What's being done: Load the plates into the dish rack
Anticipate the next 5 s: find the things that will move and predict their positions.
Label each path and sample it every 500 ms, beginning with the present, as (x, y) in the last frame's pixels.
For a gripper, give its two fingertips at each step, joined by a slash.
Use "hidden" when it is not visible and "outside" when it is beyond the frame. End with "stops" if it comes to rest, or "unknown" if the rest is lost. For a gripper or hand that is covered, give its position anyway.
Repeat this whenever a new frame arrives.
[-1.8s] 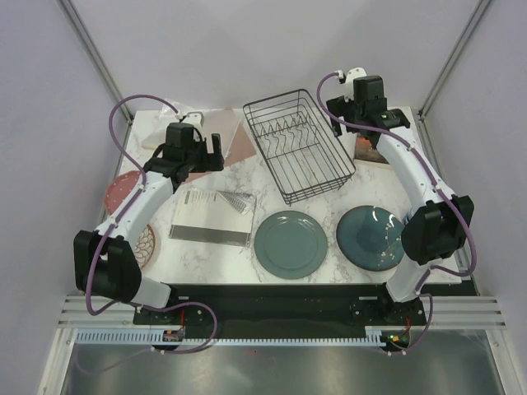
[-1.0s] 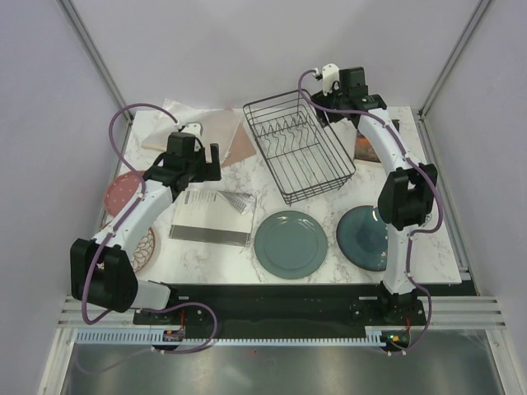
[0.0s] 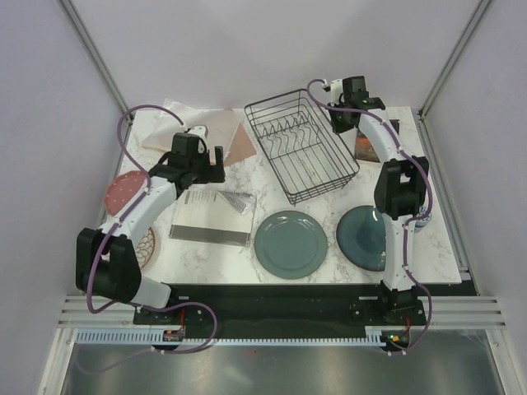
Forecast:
black wire dish rack: (301, 146) (315, 143) (325, 140) stops
robot's left gripper: (197, 175)/(224, 175) (201, 176)/(227, 175) (204, 174)/(230, 174) (229, 182)/(252, 185) (240, 215)/(255, 216) (247, 236)/(256, 236) (260, 243)/(266, 243) (266, 235)/(266, 235) (264, 227)/(264, 227) stops
robot's right gripper: (335, 130)/(335, 130) (348, 136)/(348, 136) (362, 136)/(362, 136) (357, 135)/(369, 134) (350, 158)/(368, 154) (334, 192)/(355, 190) (334, 203)/(355, 201) (329, 214)/(347, 210) (321, 226)/(334, 220) (317, 231)/(328, 224) (313, 233)/(322, 228)

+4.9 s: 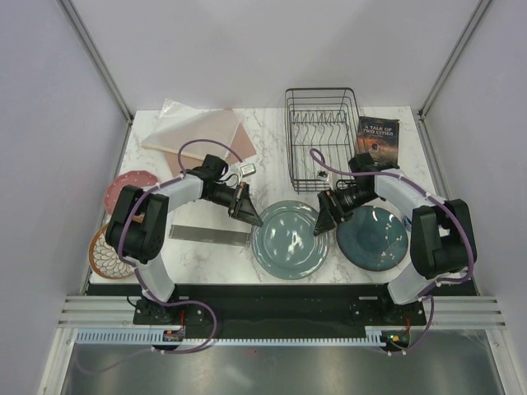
grey-green plate: (290, 239) (291, 240) (294, 232) (301, 158) (333, 92) (356, 83) (349, 96) (345, 108) (346, 113) stops
robot's left gripper: (262, 225)/(262, 225) (263, 224)/(263, 223) (264, 221)/(264, 219) (227, 191)/(236, 194) (215, 167)/(238, 165) (213, 169)/(238, 167) (217, 172)/(241, 170) (218, 174)/(242, 172) (238, 187)/(259, 188) (247, 215)/(264, 218) (262, 230)/(279, 232)
robot's right gripper: (314, 233)/(323, 228) (312, 232)/(316, 229) (316, 231)/(316, 231) (320, 179)/(320, 179) (357, 93)/(357, 93) (374, 91)/(374, 91) (359, 102)/(359, 102) (353, 114)/(354, 114) (349, 121)/(377, 119) (365, 215)/(373, 204) (364, 224)/(371, 212)

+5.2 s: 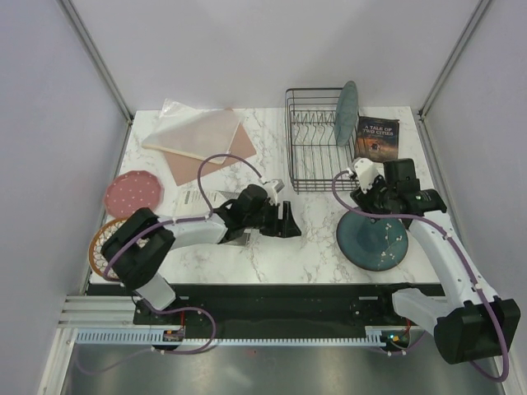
dark teal plate: (372, 238) (372, 238) (373, 239) (358, 240) (313, 243) (300, 243) (300, 244) (300, 244) (302, 243) (299, 239) (298, 201)
robot's left gripper: (284, 230)/(300, 232) (323, 228)/(340, 229) (337, 230)/(348, 230) (330, 231)/(330, 231) (283, 228)/(283, 228) (267, 234)/(267, 234) (270, 232)/(270, 232) (270, 232)/(271, 232) (273, 234)/(273, 234) (270, 232)/(272, 231) (240, 189)/(256, 190)
robot's right gripper: (362, 212)/(374, 201) (361, 199)/(377, 192) (363, 199)/(381, 192) (361, 201)/(375, 194) (349, 208)/(363, 203) (340, 219)/(350, 219) (332, 223)/(341, 225) (335, 240)/(347, 245) (319, 244)/(328, 249) (321, 245)/(322, 246) (324, 203)/(325, 203)

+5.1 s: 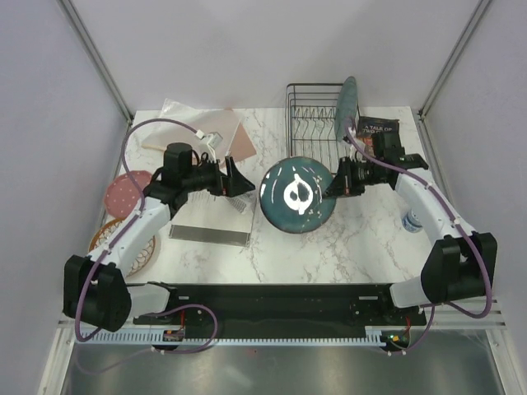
dark teal plate: (298, 195) (308, 105) (332, 84) hidden hidden hidden hidden hidden (333, 109) stops
robot's left gripper: (237, 184)/(254, 187) (222, 168)/(245, 172) (226, 165)/(248, 169) (230, 163)/(252, 167) (229, 163)/(250, 166) (226, 164)/(248, 167) (215, 168)/(237, 169) (182, 164)/(207, 164) (133, 187)/(162, 186) (93, 156)/(131, 155) (87, 166)/(128, 163)
robot's right gripper: (323, 196)/(324, 196) (326, 103)/(327, 103) (355, 91)/(356, 91) (353, 88)/(355, 88) (354, 92)/(355, 92) (347, 101)/(348, 101) (337, 109)/(349, 109) (316, 97)/(335, 95) (250, 135)/(265, 125) (199, 178)/(207, 176) (156, 233)/(166, 229)

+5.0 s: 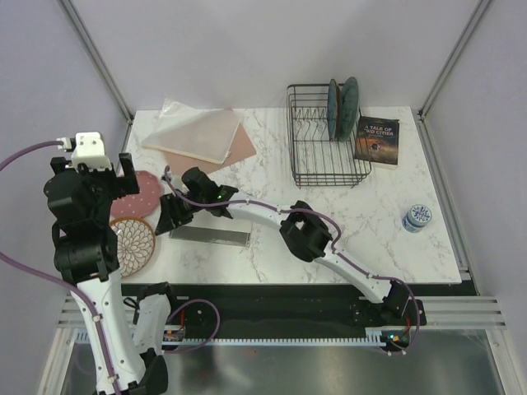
brown-rimmed flower-pattern plate: (122, 248) (122, 249) (125, 252) (140, 244) (211, 152) (237, 146) (242, 150) (242, 147) (239, 144) (239, 149) (250, 143)
robot's left gripper: (87, 166)/(128, 163) (96, 180)/(137, 179) (100, 191)/(141, 189) (104, 194)/(145, 193) (135, 158)/(166, 158) (188, 150)/(197, 145) (197, 148)/(204, 144) (213, 150)/(222, 148) (220, 152)/(221, 151) stops
robot's right gripper: (156, 233)/(166, 229) (153, 235)/(162, 232) (149, 245)/(150, 245) (161, 232)/(161, 232) (235, 151)/(235, 151) (271, 141)/(271, 141) (269, 148)/(269, 148) (270, 144)/(270, 144) (267, 143)/(268, 143) (256, 139)/(266, 141) (260, 148)/(261, 148)

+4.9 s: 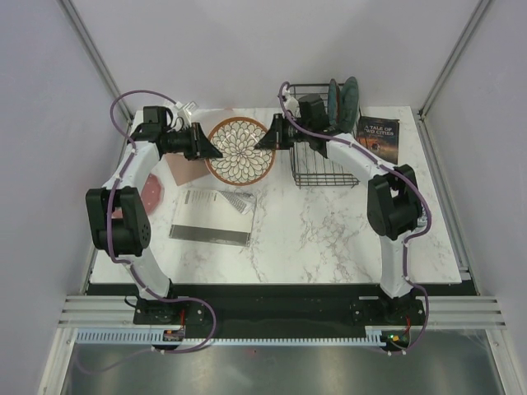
brown-rimmed flower-pattern plate: (240, 151) (294, 111) (317, 75) (323, 88) (325, 95) (326, 99) (320, 112) (323, 112) stops
robot's left gripper: (221, 156)/(223, 156) (193, 147)/(212, 145) (191, 148)/(211, 147) (193, 155)/(212, 154) (193, 160)/(213, 160) (194, 164)/(213, 164) (194, 166)/(213, 165) (194, 167)/(214, 166) (192, 166)/(212, 167) (156, 181)/(183, 180) (125, 185)/(150, 186)
robot's right gripper: (258, 146)/(258, 146) (303, 122)/(304, 122) (338, 75)/(340, 75) (331, 83)/(333, 83) (334, 89)/(336, 89) (333, 92)/(335, 92) (325, 107)/(326, 106) (320, 101)/(328, 97) (324, 77)/(334, 75) (284, 79)/(308, 70) (215, 151)/(232, 146)

